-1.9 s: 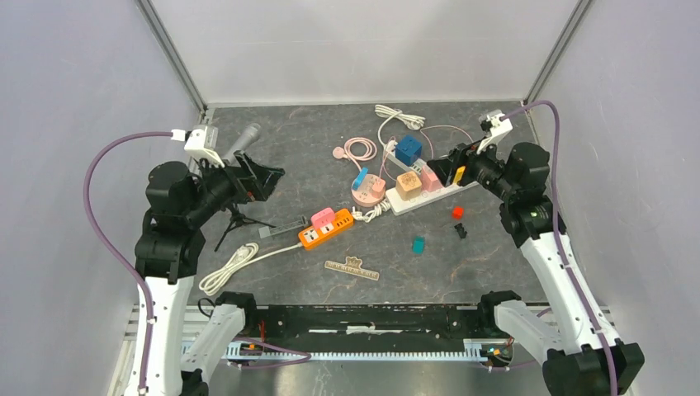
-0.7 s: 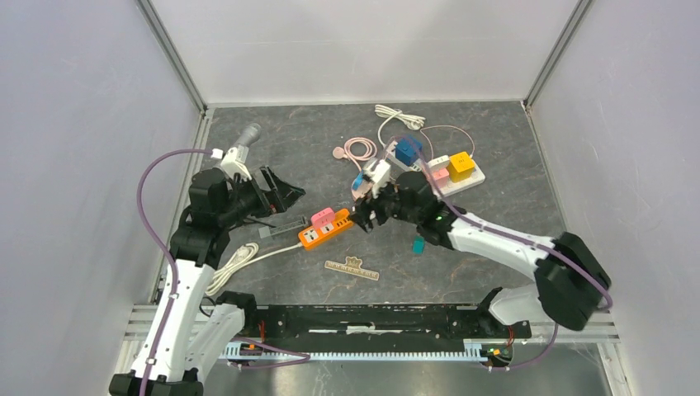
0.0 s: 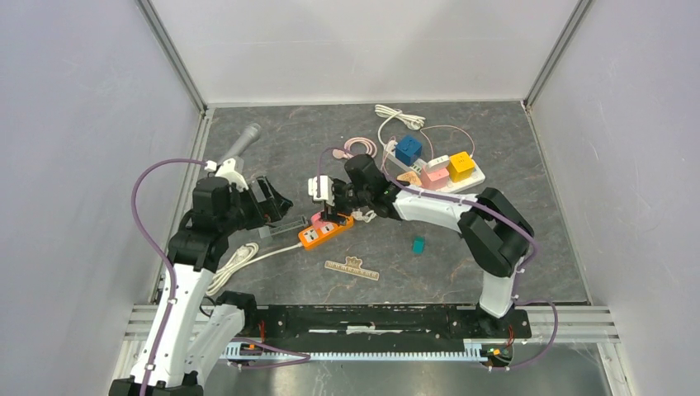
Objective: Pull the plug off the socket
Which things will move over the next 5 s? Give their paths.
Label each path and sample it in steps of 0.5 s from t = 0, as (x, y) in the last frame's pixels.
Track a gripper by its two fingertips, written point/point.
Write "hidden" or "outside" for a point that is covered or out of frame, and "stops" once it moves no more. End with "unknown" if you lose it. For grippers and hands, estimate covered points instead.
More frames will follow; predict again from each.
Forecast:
pink square plug: (323, 220) (326, 223) (330, 226) (332, 229) (332, 228) (332, 228) (334, 223) (339, 199) (320, 191) (290, 199) (278, 207)
orange power strip: (326, 230) (330, 232) (334, 235) stops
robot's left gripper: (264, 210)/(290, 202) (266, 213)/(292, 205) (279, 229)/(301, 219) (293, 238)/(311, 227) (299, 243)/(315, 236) (304, 243)/(318, 238) (309, 240)/(319, 237) (305, 235)/(319, 231) (292, 210)/(313, 206) (261, 206)/(287, 202) (256, 210)/(284, 206)
robot's right gripper: (320, 219)/(319, 197) (324, 222)/(323, 217) (339, 235)/(336, 220) (336, 231)/(335, 222) (336, 229)/(335, 225) (336, 230)/(335, 226) (336, 228)/(336, 224) (340, 201)/(341, 196) (319, 197)/(322, 194) (282, 200)/(287, 197) (287, 201)/(299, 195)

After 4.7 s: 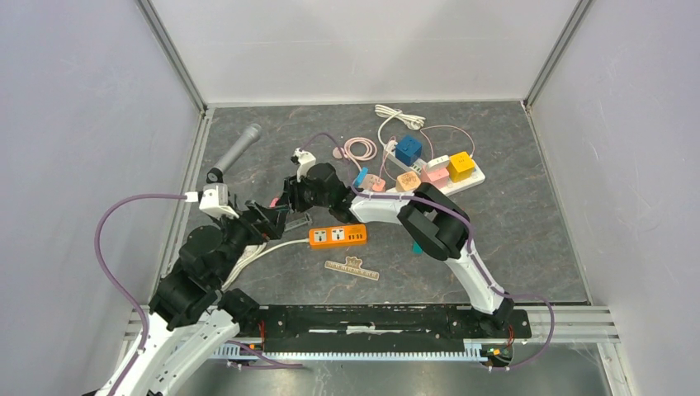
round pink socket: (368, 191) (368, 191) (368, 191) (368, 191) (368, 191) (367, 191) (366, 191) (365, 191) (356, 200) stops
light blue plug: (360, 178) hidden hidden hidden (359, 179) (358, 179) (357, 179) (356, 180) (347, 195) (345, 199) (342, 201)
robot's left gripper: (260, 209)/(287, 205) (251, 209)/(280, 206) (272, 208)/(301, 210) (309, 199)/(338, 197) (329, 191)/(353, 189) (336, 185)/(359, 182) (328, 183)/(350, 177) (332, 181)/(353, 174) (331, 191)/(352, 183) (333, 198)/(351, 191) (329, 205)/(346, 199)
robot's right gripper: (278, 203)/(288, 198) (295, 191)/(311, 181) (360, 207)/(387, 194) (370, 194)/(393, 187) (374, 187)/(395, 182) (375, 189)/(387, 187) (366, 189)/(386, 183) (369, 180)/(380, 177) (358, 191)/(369, 186) stops

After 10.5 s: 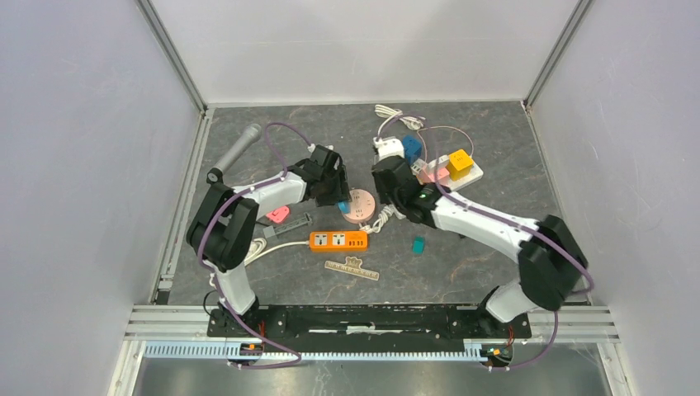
salmon charger plug: hidden (401, 213) (403, 253) (407, 265) (409, 264) stops
robot's left gripper: (334, 202)/(350, 199) (325, 194)/(352, 189) (315, 208)/(342, 204) (315, 207)/(343, 204) (317, 205)/(344, 202) (328, 201)/(352, 197) (336, 201)/(349, 198) (338, 202)/(342, 201) (331, 204)/(343, 203) (333, 206)/(336, 206) (332, 206)/(335, 206)
robot's right gripper: (381, 186)/(389, 184) (396, 213)/(403, 210) (399, 266)/(405, 262) (399, 264)/(420, 254) (406, 227)/(430, 219) (365, 216)/(380, 211) (362, 210)/(376, 206) (360, 207)/(370, 204) (356, 204)/(366, 201) stops

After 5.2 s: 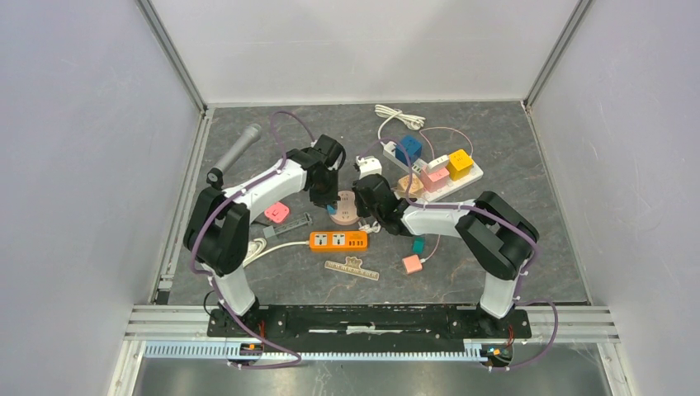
light blue plug: (331, 206) (330, 205) (328, 205) (329, 205) (329, 205) (328, 206) (326, 206) (324, 204) (327, 197) (324, 191) (316, 181)
robot's left gripper: (332, 207)/(335, 207) (331, 204)/(334, 204) (329, 206)/(332, 206) (329, 208)/(332, 207) (331, 205)/(333, 205) (329, 209)/(332, 208) (328, 208)/(331, 208) (327, 206)/(330, 206) (333, 201)/(336, 201) (322, 196)/(325, 196) (313, 190)/(316, 190)
robot's right gripper: (357, 203)/(361, 202) (355, 203)/(359, 202) (355, 204)/(359, 203) (355, 204)/(359, 203) (356, 204)/(359, 203) (346, 213)/(360, 208) (345, 213)/(357, 209) (345, 213)/(357, 209) (345, 210)/(356, 206) (344, 208)/(355, 204) (354, 212)/(368, 205)

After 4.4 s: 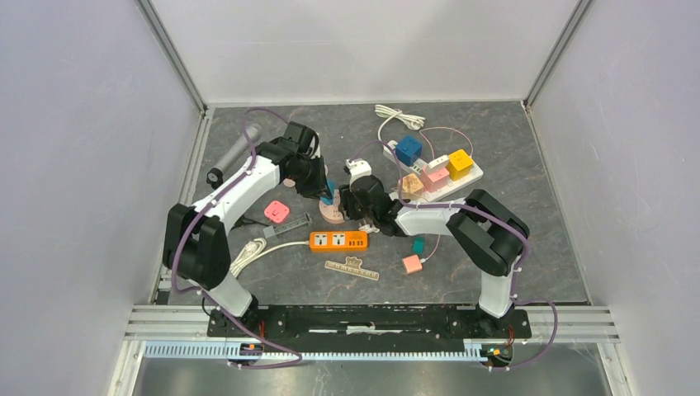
light blue plug: (327, 193) (314, 183) (326, 175) (339, 177) (348, 179) stops
long white power strip: (435, 189) (435, 189) (435, 189) (435, 189) (435, 189) (435, 189) (435, 189) (435, 191) (432, 199) (425, 207) (420, 212)
yellow cube adapter: (460, 164) (460, 164) (460, 164) (460, 164) hidden hidden (460, 164) (460, 168) (457, 180) (452, 189) (447, 196)
pink cube adapter: (435, 177) (435, 177) (435, 177) hidden hidden hidden (435, 177) (435, 180) (431, 188) (424, 196) (419, 201)
tan cube adapter: (410, 187) (410, 187) hidden hidden (410, 187) (410, 187) (410, 187) (409, 189) (403, 194) (395, 200) (389, 205)
robot's left gripper: (327, 197)/(329, 197) (314, 189)/(317, 188) (322, 189)/(325, 188) (349, 176)/(353, 174) (334, 186)/(353, 180) (323, 158)/(348, 152) (297, 180)/(326, 173) (302, 179)/(329, 173) (320, 190)/(344, 184) (342, 206)/(361, 202) (358, 224)/(372, 222)
robot's right gripper: (344, 209)/(355, 204) (353, 213)/(365, 207) (371, 217)/(387, 210) (401, 212)/(420, 208) (427, 183)/(449, 182) (468, 166)/(490, 173) (474, 151)/(491, 160) (456, 149)/(471, 155) (446, 171)/(458, 177) (440, 180)/(460, 183) (447, 182)/(469, 177)

